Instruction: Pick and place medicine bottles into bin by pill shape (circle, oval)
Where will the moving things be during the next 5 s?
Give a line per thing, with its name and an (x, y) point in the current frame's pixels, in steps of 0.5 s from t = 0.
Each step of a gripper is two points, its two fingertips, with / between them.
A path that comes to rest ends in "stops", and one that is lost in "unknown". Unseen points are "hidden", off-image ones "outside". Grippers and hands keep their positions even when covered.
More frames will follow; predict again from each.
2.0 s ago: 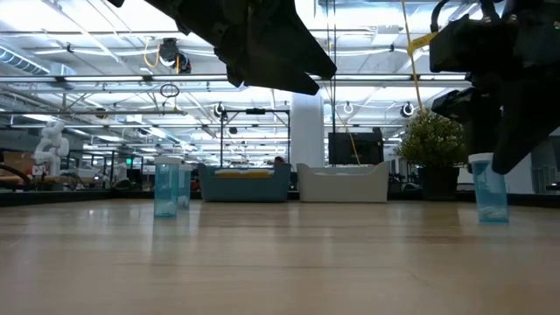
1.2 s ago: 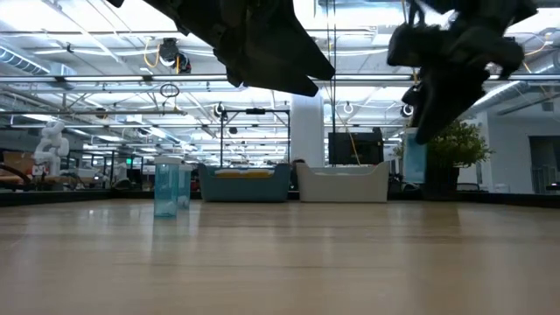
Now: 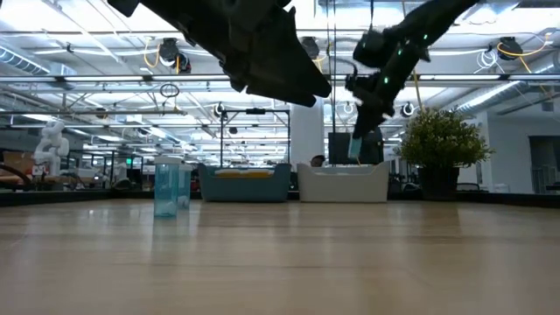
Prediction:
blue pill bottle with white cap: (355, 145) (361, 178) (362, 185) stops
robot's left gripper: (315, 102)/(329, 93) (316, 106)/(329, 100) (317, 111)/(329, 107) (317, 112)/(329, 108) (302, 116)/(311, 113) (270, 109)/(274, 107) (246, 126)/(246, 128) (204, 108)/(200, 107) (170, 124)/(167, 119) (154, 171)/(152, 170) (163, 196)/(162, 200)
robot's right gripper: (356, 135)/(359, 135) (361, 167)/(364, 166) (365, 173)/(367, 171) (365, 176)/(370, 174) (364, 140)/(370, 141) (380, 111)/(383, 114) (395, 102)/(392, 105) (401, 99)/(394, 102) (398, 94)/(391, 98) (383, 85)/(377, 89) (378, 79)/(371, 83)

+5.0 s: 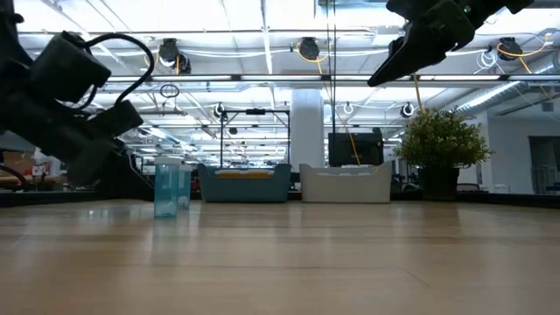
blue pill bottle with white cap: (182, 186) (182, 186) (182, 186) (188, 185) (209, 178) (225, 166) (232, 162) (236, 158) (262, 143) (324, 132) (357, 162)
blue pill bottle with white cap: (166, 186) (166, 186) (166, 186) (167, 186) (178, 189) (213, 201) (228, 207) stops
robot's left gripper: (163, 196)/(162, 200) (179, 208)/(177, 212) (191, 215)/(189, 218) (198, 205)/(198, 207) (223, 196)/(223, 198) (241, 183)/(241, 185) (242, 181)/(242, 183) (244, 180)/(244, 181) (239, 180)/(243, 185) (235, 184)/(237, 190) (238, 181)/(239, 186)
robot's right gripper: (378, 79)/(371, 83) (378, 79)/(372, 83) (378, 79)/(372, 83) (311, 74)/(316, 83) (249, 120)/(257, 126) (240, 134)/(248, 140) (237, 146)/(245, 149) (238, 145)/(242, 146) (261, 124)/(264, 126) (326, 116)/(328, 117) (356, 153)/(360, 153)

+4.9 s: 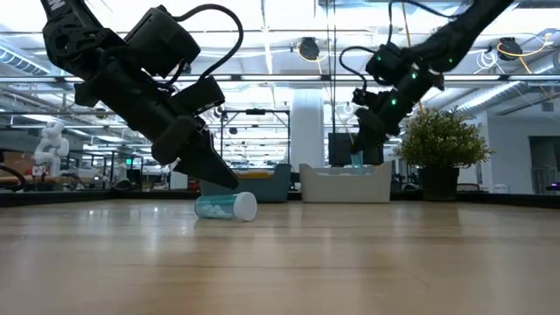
blue pill bottle with white cap: (357, 160) (358, 170) (358, 180) (359, 186) stops
blue pill bottle with white cap: (227, 207) (225, 207) (223, 207) (231, 208) (234, 208) (232, 208) (244, 208) (251, 208) (253, 207) (253, 208) (261, 208)
robot's left gripper: (238, 181)/(239, 186) (239, 181)/(237, 186) (238, 181)/(232, 185) (215, 203)/(195, 208) (233, 172)/(213, 167) (221, 176)/(191, 189) (206, 219)/(189, 225) (278, 156)/(267, 162) (280, 145)/(249, 166) (284, 205)/(252, 221) (277, 215)/(253, 228)
robot's right gripper: (354, 149)/(358, 149) (358, 166)/(362, 166) (357, 166)/(363, 166) (349, 123)/(355, 125) (344, 104)/(346, 109) (368, 95)/(365, 105) (383, 93)/(377, 103) (390, 97)/(382, 107) (412, 109)/(401, 116) (425, 96)/(412, 105) (422, 92)/(409, 102)

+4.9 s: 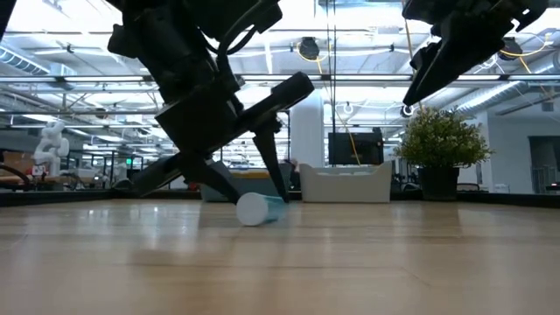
blue pill bottle with white cap: (260, 209) (267, 204) (281, 194) (296, 183) (312, 171) (314, 169) (323, 162) (344, 150) (338, 154) (332, 159) (328, 166)
robot's left gripper: (284, 210)/(256, 226) (270, 210)/(253, 221) (265, 199)/(257, 209) (273, 199)/(275, 203) (299, 187)/(302, 188) (306, 182)/(309, 183) (305, 180)/(309, 181) (279, 185)/(288, 197) (277, 186)/(284, 197) (283, 183)/(291, 192) (284, 183)/(292, 192)
robot's right gripper: (422, 92)/(409, 102) (422, 92)/(410, 102) (389, 90)/(379, 101) (344, 126)/(339, 128) (330, 146)/(323, 150) (331, 151)/(326, 154) (332, 150)/(327, 152) (352, 135)/(349, 137) (352, 107)/(353, 109) (334, 129)/(337, 130) (330, 154)/(333, 155)

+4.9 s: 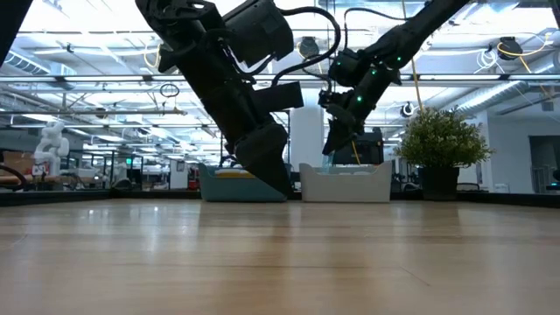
blue pill bottle with white cap: (327, 163) (332, 178) (334, 186) stops
robot's left gripper: (283, 183)/(291, 193) (286, 182)/(294, 191) (286, 182)/(293, 191) (285, 175)/(292, 184) (276, 99)/(284, 97) (231, 65)/(232, 63) (180, 57)/(179, 56) (156, 79)/(155, 78) (156, 74)/(155, 73) stops
robot's right gripper: (328, 152)/(331, 152) (335, 168)/(337, 168) (336, 171)/(338, 170) (333, 160)/(337, 160) (343, 104)/(344, 107) (375, 58)/(375, 59) (401, 60)/(401, 60) (418, 74)/(418, 74) (432, 71)/(432, 71) (428, 81)/(428, 81) (425, 74)/(425, 74)

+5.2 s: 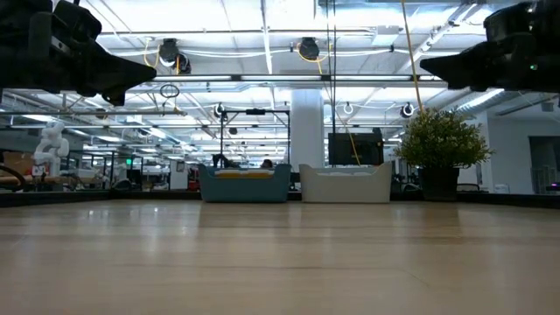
robot's left gripper: (157, 72)/(156, 70) (157, 76)/(156, 75) (158, 77)/(157, 76) (160, 76)/(159, 75) (156, 82)/(156, 82) (145, 79)/(145, 79) (141, 86)/(141, 86) stops
robot's right gripper: (424, 71)/(424, 71) (426, 86)/(426, 86) (434, 89)/(434, 89) stops

